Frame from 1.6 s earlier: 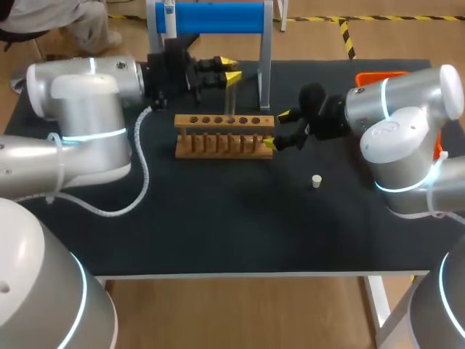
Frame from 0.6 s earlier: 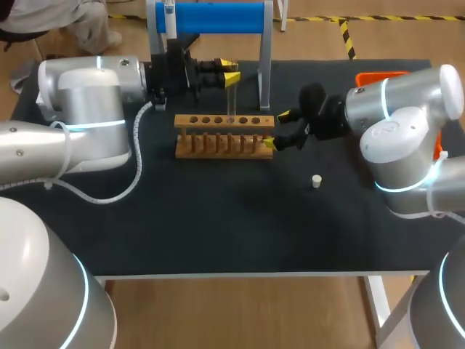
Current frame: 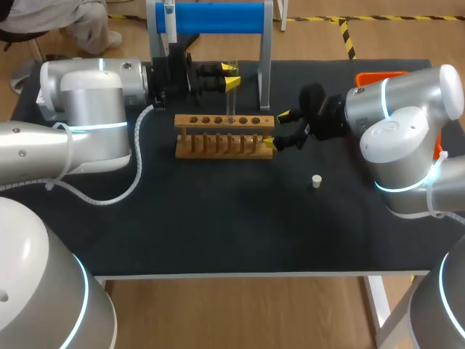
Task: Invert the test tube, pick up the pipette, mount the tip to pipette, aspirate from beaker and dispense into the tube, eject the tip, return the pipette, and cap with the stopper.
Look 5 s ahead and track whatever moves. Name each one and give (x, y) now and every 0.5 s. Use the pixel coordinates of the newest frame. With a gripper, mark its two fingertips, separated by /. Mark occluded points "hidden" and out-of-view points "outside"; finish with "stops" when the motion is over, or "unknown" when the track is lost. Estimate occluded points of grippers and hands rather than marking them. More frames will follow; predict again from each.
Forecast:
clear glass test tube: (232, 95) (232, 98) (232, 101) (231, 104) (231, 107) (230, 110) stops
robot's left gripper: (238, 71)/(240, 77) (239, 77)/(241, 83) (239, 80)/(241, 86) (238, 85)/(240, 90) (237, 86)/(239, 92) (236, 89)/(238, 94) (236, 91)/(239, 97) (232, 79)/(240, 101) (206, 68)/(213, 95) (168, 71)/(178, 98) (143, 72)/(157, 96)

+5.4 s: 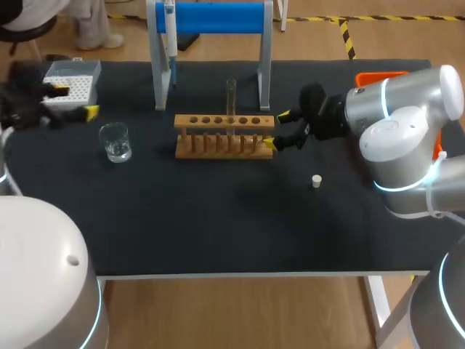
robot's left gripper: (74, 90)/(98, 107) (16, 111)/(50, 119) (15, 112)/(51, 120) (16, 110)/(53, 117) (17, 102)/(53, 106) (22, 99)/(58, 102) (34, 92)/(60, 94) (39, 88)/(65, 89) (50, 83)/(72, 84) (57, 82)/(78, 83) (59, 80)/(79, 81)

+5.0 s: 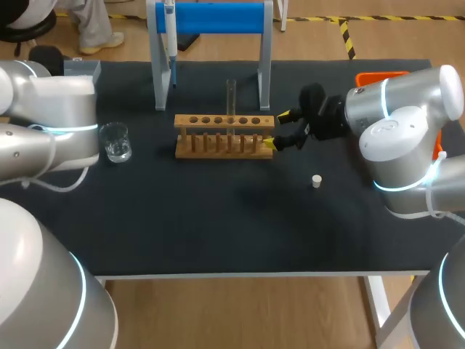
robot's left gripper: (59, 80)/(79, 81) (61, 78)/(78, 79) (61, 77)/(77, 78) (62, 79)/(76, 79) (62, 78)/(76, 79) (63, 78)/(76, 79) (62, 78)/(75, 79) (65, 78)/(74, 79) (68, 78)/(71, 79) (69, 78)/(71, 79) (67, 75)/(70, 75)

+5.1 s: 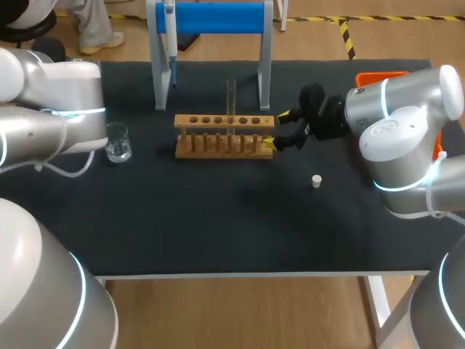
translucent blue pipette tip: hidden hidden hidden hidden (95, 65) (108, 67) (145, 73) (186, 80) (214, 81) (227, 81) (229, 82)
robot's left gripper: (67, 73)/(69, 73) (62, 63)/(65, 64) (61, 47)/(64, 47) (105, 48)/(107, 49) (93, 52)/(95, 54) (96, 53)/(98, 55) (149, 56)/(150, 58) (192, 70)/(192, 72) (221, 69)/(222, 71) (234, 68)/(235, 70) (240, 70)/(241, 72)

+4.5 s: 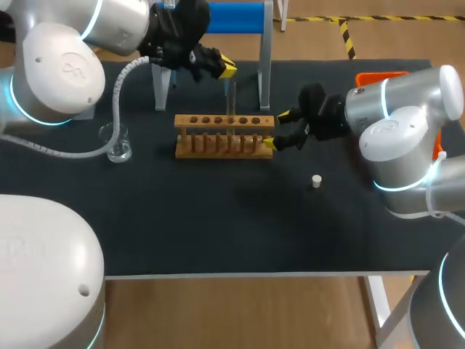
robot's right gripper: (263, 143)/(275, 122) (263, 143)/(275, 122) (263, 143)/(275, 122) (263, 140)/(276, 119) (277, 139)/(283, 113) (293, 134)/(290, 103) (264, 123)/(258, 93) (237, 107)/(233, 80) (229, 92)/(225, 72) (226, 91)/(223, 77) (224, 91)/(221, 81)

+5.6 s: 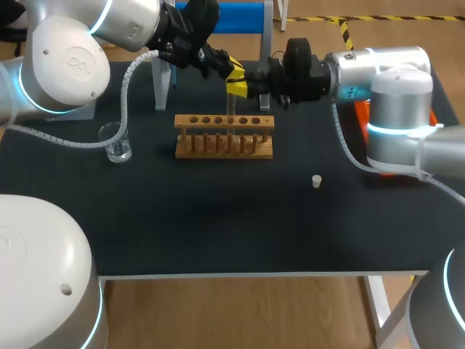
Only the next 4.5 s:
translucent blue pipette tip: (233, 84) (256, 97) (287, 113) (306, 120) (333, 126) (359, 135) (378, 151) (380, 156) (381, 160) (382, 161)
robot's left gripper: (241, 70)/(242, 72) (237, 61)/(246, 79) (235, 57)/(248, 83) stops
robot's right gripper: (224, 86)/(224, 85) (242, 97)/(242, 95) (284, 119)/(283, 117) (285, 119)/(285, 117) (302, 119)/(301, 117) (349, 135)/(349, 133) (367, 152)/(366, 150) (367, 157)/(366, 154) (368, 162)/(367, 160) (370, 162)/(369, 160)

